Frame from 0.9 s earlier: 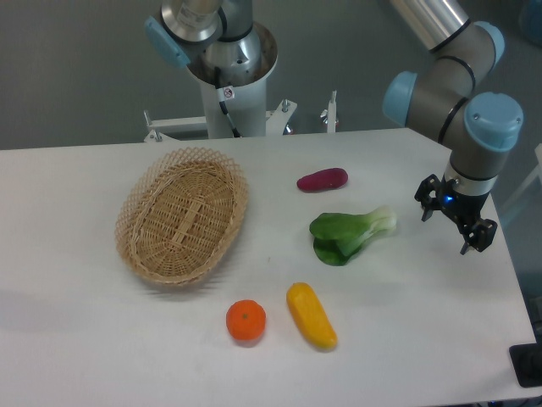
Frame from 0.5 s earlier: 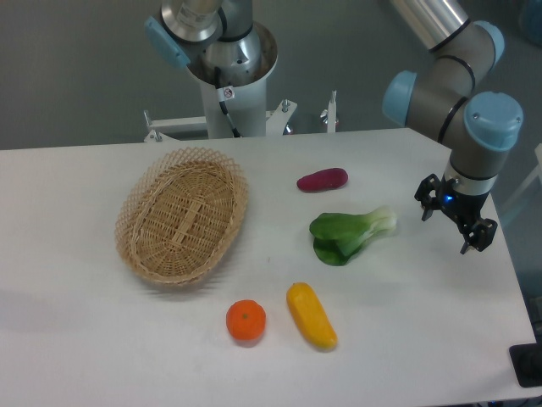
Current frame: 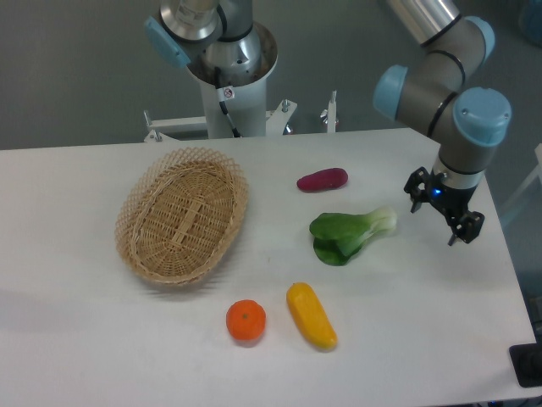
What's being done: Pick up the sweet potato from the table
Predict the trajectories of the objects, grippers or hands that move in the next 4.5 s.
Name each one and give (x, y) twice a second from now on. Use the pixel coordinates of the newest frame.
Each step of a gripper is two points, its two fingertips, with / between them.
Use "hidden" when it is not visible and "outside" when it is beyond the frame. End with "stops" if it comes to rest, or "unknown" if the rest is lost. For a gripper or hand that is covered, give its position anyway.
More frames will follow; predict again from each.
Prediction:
purple sweet potato: (323, 180) (323, 180) (323, 180) (323, 180) (323, 180) (323, 180) (332, 180) (350, 181) (373, 198) (400, 227)
gripper: (453, 242)/(418, 212) (422, 224)/(390, 195) (383, 213)/(356, 182) (356, 198)/(334, 166) (334, 192)/(314, 160) (331, 194)/(312, 166) (327, 186)/(322, 179) (353, 189)/(347, 181) (379, 199)/(371, 192) (405, 230)/(395, 222)

